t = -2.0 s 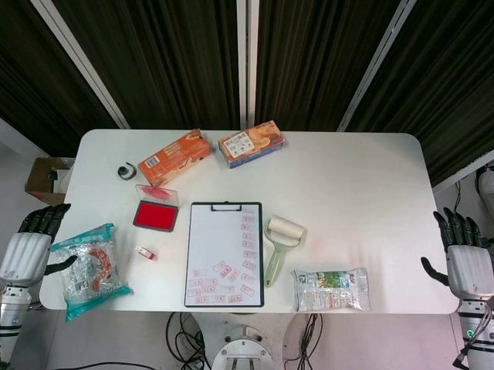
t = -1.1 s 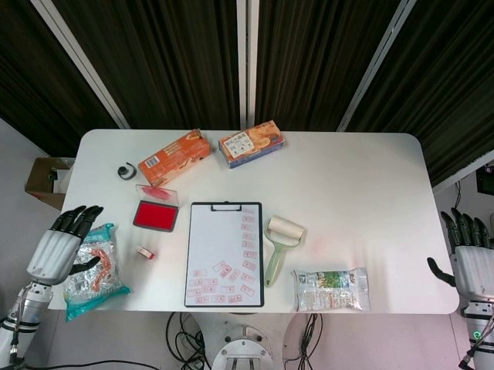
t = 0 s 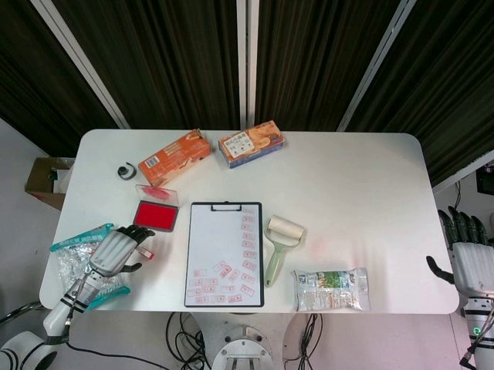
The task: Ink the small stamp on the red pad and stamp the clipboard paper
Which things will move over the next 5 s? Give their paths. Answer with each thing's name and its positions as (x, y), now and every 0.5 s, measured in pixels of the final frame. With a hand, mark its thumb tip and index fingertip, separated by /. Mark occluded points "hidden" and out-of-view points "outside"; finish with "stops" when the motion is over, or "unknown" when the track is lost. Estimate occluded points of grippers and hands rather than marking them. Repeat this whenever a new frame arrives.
small white and red stamp: (144, 252) (144, 252) (144, 252) (145, 252) (145, 251) (143, 247) (147, 230) (155, 217) (158, 212) stops
left robot hand: (141, 264)/(154, 234) (144, 260)/(151, 240) (144, 257)/(149, 243) (146, 256)/(148, 245) (146, 255)/(147, 247) (145, 251)/(145, 242) (149, 234)/(149, 225) (157, 220)/(155, 210) (161, 215)/(158, 206) stops

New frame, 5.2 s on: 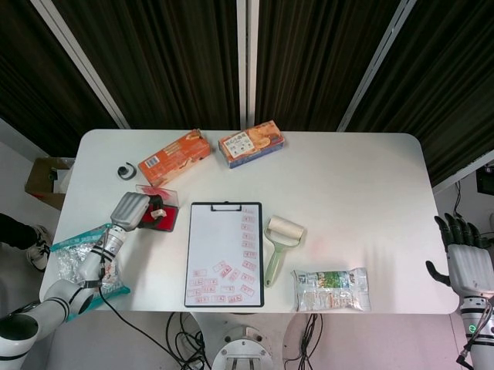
small white and red stamp: (159, 214) (159, 214) (157, 212) (162, 213) (187, 217) (214, 218) (226, 216) (231, 214) stops
left robot hand: (161, 217)/(159, 208) (161, 217)/(159, 208) (160, 215)/(158, 206) (164, 216)/(162, 207) (189, 220)/(189, 211) (217, 221)/(218, 212) (228, 219)/(230, 210) (233, 217)/(235, 209) stops
right robot hand: (427, 261)/(435, 216) (426, 262)/(434, 216) (425, 262)/(433, 217) (426, 263)/(434, 218) (428, 263)/(438, 218) (431, 264)/(442, 219) stops

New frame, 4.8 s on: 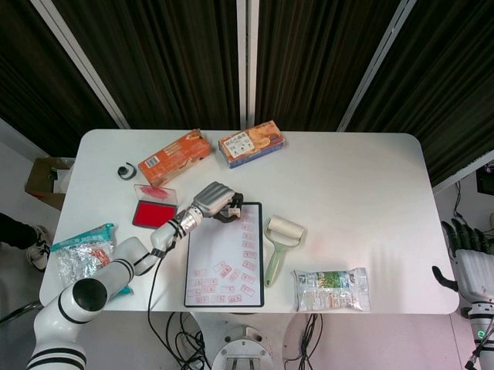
small white and red stamp: (234, 213) (235, 214) (235, 214) (235, 214) (231, 208) (216, 210) (168, 228) (150, 239) (145, 246) stops
left robot hand: (236, 217)/(239, 207) (237, 217)/(239, 208) (237, 218)/(239, 209) (237, 218)/(239, 209) (234, 212)/(236, 203) (218, 214)/(220, 205) (171, 232)/(170, 223) (151, 242)/(150, 233) (147, 249)/(145, 240) stops

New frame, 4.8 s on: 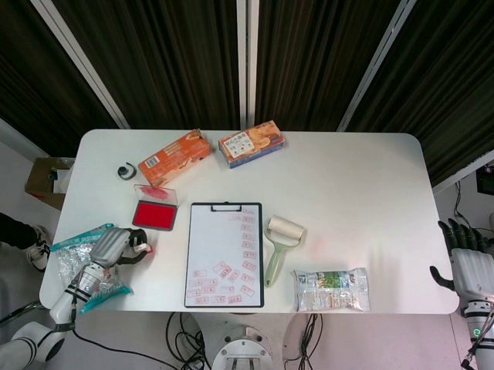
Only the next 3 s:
left robot hand: (146, 251)/(144, 243) (146, 251)/(144, 243) (144, 251)/(146, 241) (143, 251)/(148, 239) (142, 251)/(148, 237) (134, 248)/(139, 222) (90, 240)/(81, 200)

